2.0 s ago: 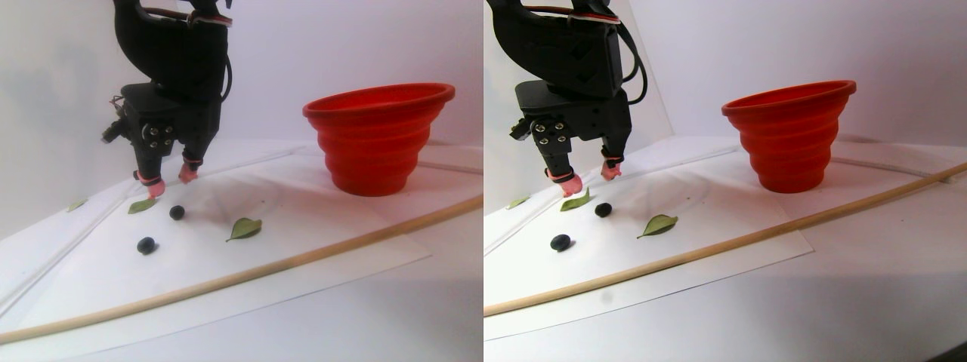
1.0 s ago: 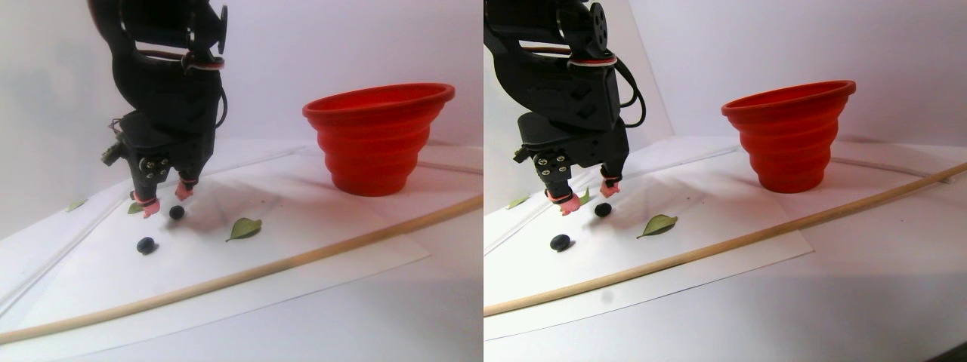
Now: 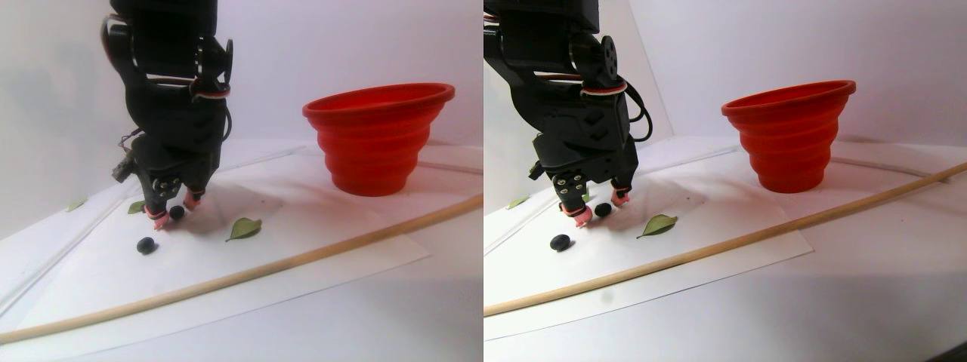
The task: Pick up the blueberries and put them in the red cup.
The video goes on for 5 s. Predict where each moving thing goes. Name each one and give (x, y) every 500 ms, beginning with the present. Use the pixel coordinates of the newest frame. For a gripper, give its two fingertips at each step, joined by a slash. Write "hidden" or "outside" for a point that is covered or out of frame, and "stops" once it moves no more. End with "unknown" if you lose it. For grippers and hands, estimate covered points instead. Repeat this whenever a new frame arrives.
blueberry: (177, 213) (178, 212) (179, 211) (180, 208) (182, 194) (187, 176) (196, 158) (209, 138) (224, 120) (243, 102) (263, 84)
black gripper with pink fingertips: (163, 226)/(192, 208) (166, 225)/(191, 208) (168, 223)/(190, 208) (170, 218)/(191, 204) (172, 204)/(193, 191) (176, 186)/(198, 172) (184, 167)/(206, 154) (196, 148)/(219, 135) (210, 128)/(234, 117) (229, 110)/(253, 99) (248, 94)/(273, 83)

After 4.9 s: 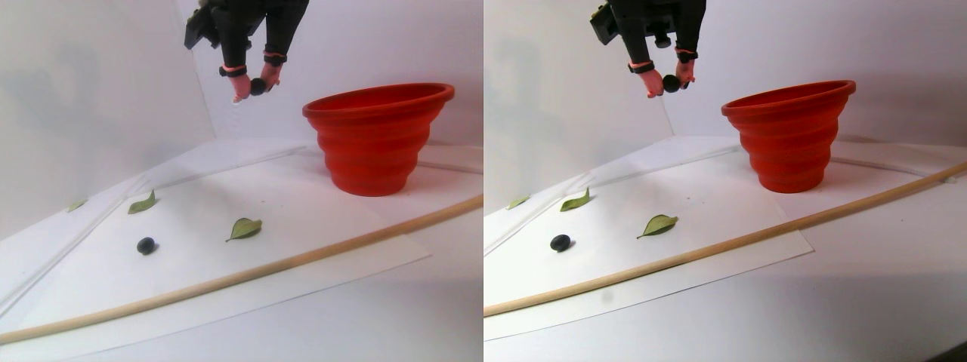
blueberry: (258, 86) (280, 78) (310, 74) hidden hidden hidden hidden hidden hidden hidden hidden
black gripper with pink fingertips: (243, 95)/(269, 84) (264, 87)/(290, 77) (294, 84)/(321, 72) (311, 83)/(341, 70) (320, 84)/(353, 71) (290, 89)/(322, 77) (254, 99)/(284, 89) (215, 108)/(248, 99) (175, 118)/(212, 109) (153, 137)/(190, 128) (137, 156)/(177, 145)

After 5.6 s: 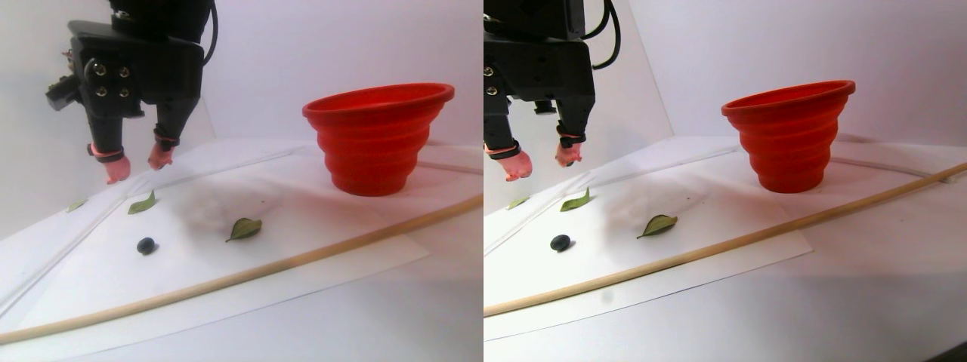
black gripper with pink fingertips: (118, 179)/(160, 166) (121, 200)/(161, 184) (124, 219)/(162, 199) (124, 227)/(160, 207) (115, 233)/(154, 211) (112, 247)/(151, 223) (117, 253)/(155, 227) (123, 259)/(159, 233) (128, 260)/(160, 236) (132, 260)/(160, 238) (135, 258)/(161, 238)

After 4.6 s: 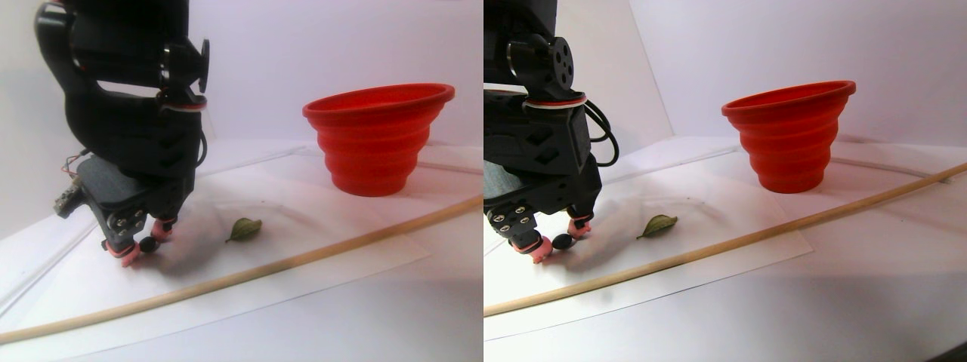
blueberry: (148, 244) (150, 244) (151, 225) (154, 204) (163, 182) (178, 157) (192, 137) (208, 130) (228, 113) (248, 106) (269, 94)
black gripper with pink fingertips: (133, 259)/(160, 238) (136, 258)/(162, 238) (136, 238)/(163, 220) (139, 214)/(166, 198) (148, 191)/(177, 176) (164, 166)/(191, 153) (177, 145)/(204, 133) (193, 137)/(222, 125) (213, 121)/(242, 110) (231, 115)/(261, 103) (252, 101)/(283, 90)

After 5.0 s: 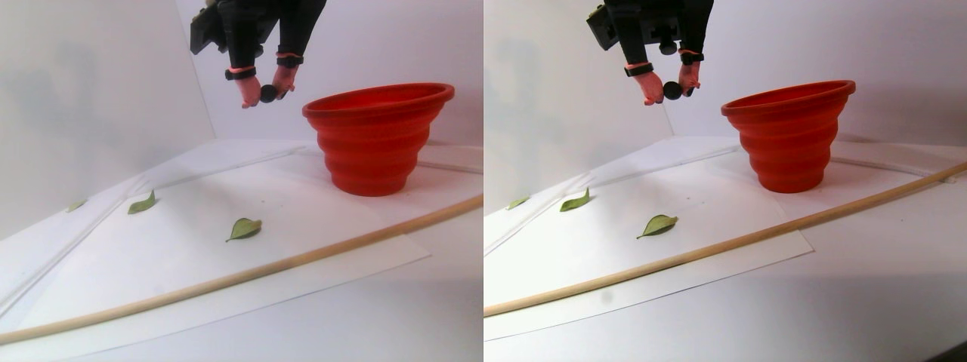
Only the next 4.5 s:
blueberry: (269, 94) (301, 77) (334, 60) (354, 66) hidden hidden hidden hidden hidden hidden
black gripper with pink fingertips: (252, 101)/(283, 90) (285, 86)/(315, 74) (317, 71)/(348, 57) (335, 77)/(367, 64) (322, 83)/(359, 70) (288, 71)/(326, 63) (262, 50)/(300, 45) (246, 38)/(284, 35) outside outside

